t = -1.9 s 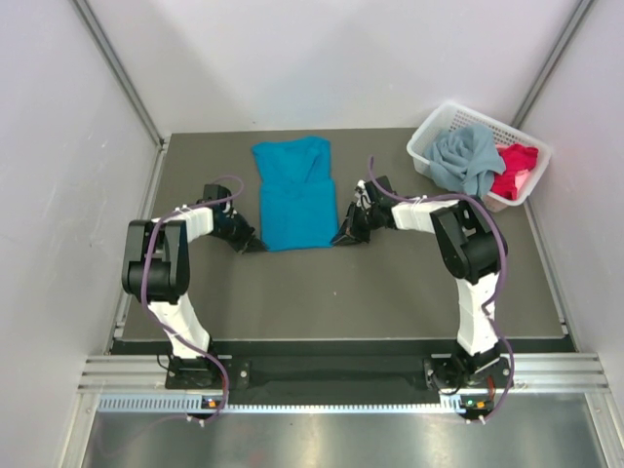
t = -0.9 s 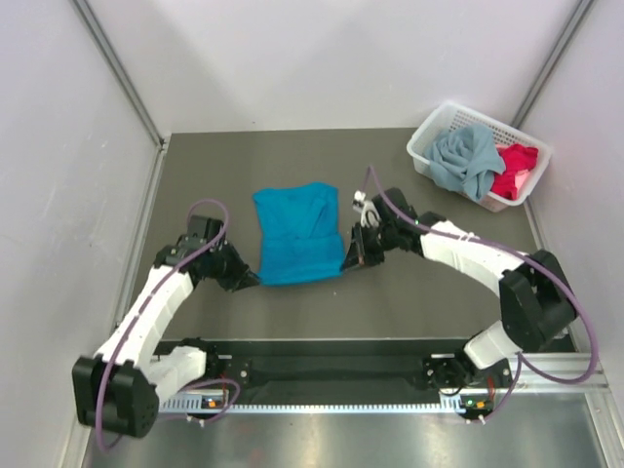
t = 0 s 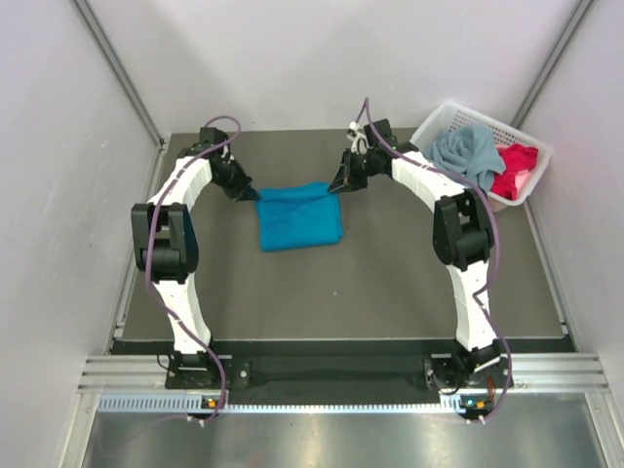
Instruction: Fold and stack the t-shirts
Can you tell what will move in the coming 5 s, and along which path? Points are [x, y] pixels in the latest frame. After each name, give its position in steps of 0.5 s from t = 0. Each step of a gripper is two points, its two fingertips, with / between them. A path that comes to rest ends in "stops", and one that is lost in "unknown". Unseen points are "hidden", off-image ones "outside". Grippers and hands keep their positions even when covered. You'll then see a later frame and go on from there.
robot's left gripper: [259, 198]/[259, 198] [260, 193]/[260, 193] [259, 192]/[259, 192] [249, 178]/[255, 171] [286, 218]/[287, 217] [277, 226]/[278, 225] [282, 222]/[284, 220] [277, 233]/[278, 232] [270, 228]/[271, 227] [277, 236]/[277, 235] [265, 242]/[266, 241]
robot's right gripper: [330, 192]/[330, 192] [327, 190]/[327, 190] [325, 186]/[325, 186] [330, 167]/[334, 171] [314, 204]/[317, 205] [321, 223]/[321, 223] [310, 227]/[310, 227] [312, 239]/[312, 239] [333, 232]/[333, 232] [299, 227]/[299, 227] [334, 235]/[334, 235]

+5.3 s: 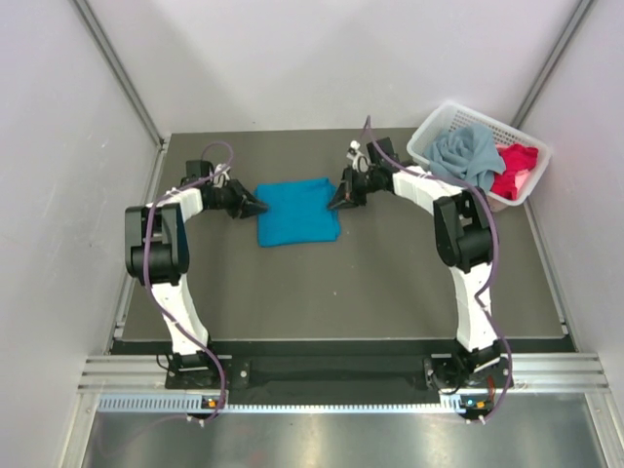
teal t-shirt: [297, 212] [297, 211] [297, 211] [297, 211] [297, 211] [297, 211] [299, 211] [306, 213] [276, 198] [226, 168] [197, 164]
robot's left gripper: [267, 209]/[268, 207] [272, 193]/[272, 191] [271, 179]/[272, 177] [266, 173]/[269, 164] [233, 166]/[254, 149] [240, 205]/[265, 194] [259, 202]/[278, 192] [287, 203]/[287, 203] [249, 183]/[249, 183] [200, 154]/[200, 154] [169, 150]/[169, 150]
robot's right gripper: [327, 210]/[327, 210] [295, 196]/[295, 196] [318, 178]/[318, 178] [331, 174]/[331, 174] [337, 171]/[344, 174] [359, 222]/[373, 221] [372, 239]/[387, 238] [377, 245]/[391, 244] [383, 255]/[398, 254] [397, 229]/[413, 230] [396, 215]/[412, 217]

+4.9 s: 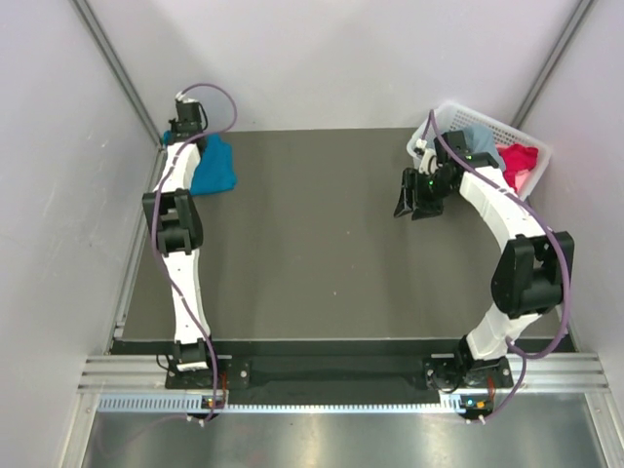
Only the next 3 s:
robot's left gripper: [173, 152]/[173, 152] [168, 148]/[168, 148] [172, 145]/[172, 145] [152, 142]/[178, 140] [220, 136]/[249, 136] [263, 235]/[293, 231] [256, 280]/[273, 273]
robot's right gripper: [397, 216]/[412, 218] [394, 212]/[409, 215] [389, 211]/[404, 215] [386, 212]/[400, 216] [395, 241]/[411, 244] [402, 287]/[429, 294] [400, 291]/[418, 304]

